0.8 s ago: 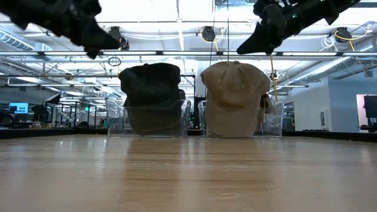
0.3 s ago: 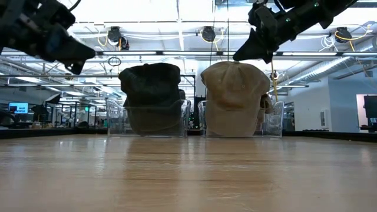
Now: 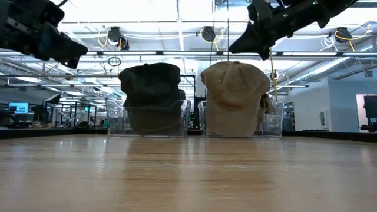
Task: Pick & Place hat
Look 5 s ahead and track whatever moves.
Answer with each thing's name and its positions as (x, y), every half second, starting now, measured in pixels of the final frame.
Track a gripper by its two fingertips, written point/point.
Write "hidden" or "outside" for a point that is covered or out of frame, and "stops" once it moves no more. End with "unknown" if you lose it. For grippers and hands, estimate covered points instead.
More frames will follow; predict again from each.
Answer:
left gripper: (88, 49)/(74, 68) (87, 47)/(72, 74) (86, 52)/(72, 78) stops
right gripper: (229, 50)/(265, 59) (227, 44)/(262, 57) (233, 54)/(268, 65) (267, 55)/(294, 80) (287, 57)/(306, 81) (296, 58)/(311, 81) stops

